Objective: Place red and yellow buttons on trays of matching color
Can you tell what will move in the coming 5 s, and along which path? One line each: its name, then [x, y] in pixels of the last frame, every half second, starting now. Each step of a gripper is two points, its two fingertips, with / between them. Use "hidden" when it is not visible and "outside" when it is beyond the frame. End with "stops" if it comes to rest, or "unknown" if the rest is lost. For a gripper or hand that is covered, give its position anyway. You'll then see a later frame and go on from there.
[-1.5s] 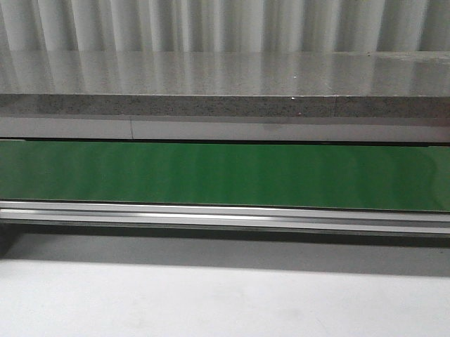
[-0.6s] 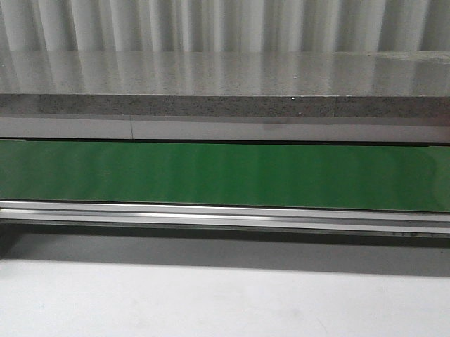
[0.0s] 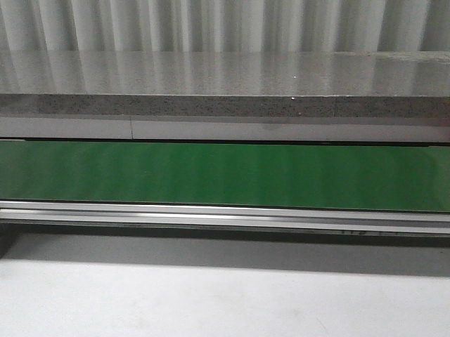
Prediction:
yellow button: hidden hidden hidden hidden hidden hidden hidden hidden hidden [3, 154] [19, 147]

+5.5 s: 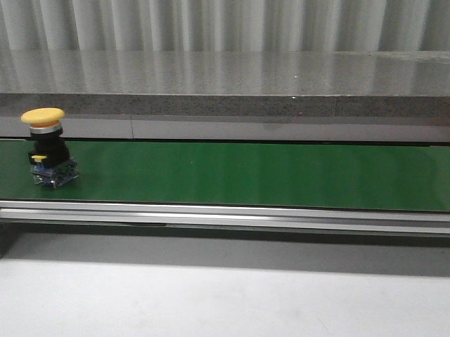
yellow button: [50, 147] [84, 148] [120, 149] [156, 150] [192, 150] [231, 151] [269, 152] [307, 153] [348, 154] [388, 154] [429, 154]
red button: hidden hidden hidden hidden hidden hidden hidden [0, 156] [17, 150] [45, 149] [82, 149]

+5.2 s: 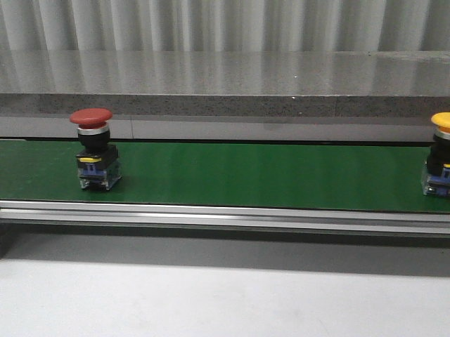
red button: [96, 150] [132, 150] [169, 151] [206, 152] [244, 152] [284, 153] [323, 154] [362, 154] [405, 155] [439, 157] hidden

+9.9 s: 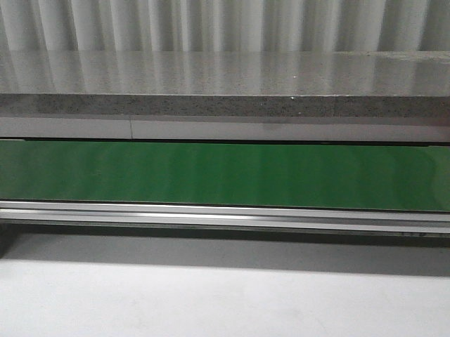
red button: hidden hidden hidden hidden hidden hidden hidden hidden [14, 145] [44, 145] [82, 146]

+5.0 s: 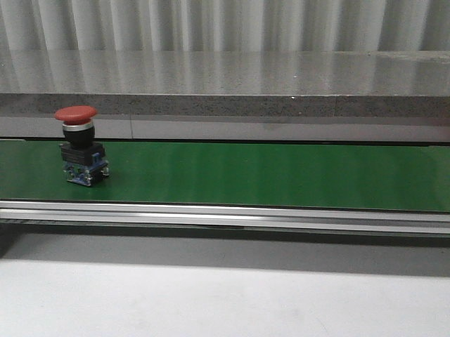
red button: [82, 146] [117, 147] [153, 147] [189, 148] [224, 148] [261, 149] [301, 150] [342, 150] [383, 151] [420, 145] [443, 117]
yellow button: hidden hidden hidden hidden hidden hidden [14, 143] [49, 144] [84, 145] [120, 145] [148, 146]
robot's right gripper: outside outside outside outside outside outside outside outside [429, 99]/outside [404, 143]/[435, 140] outside

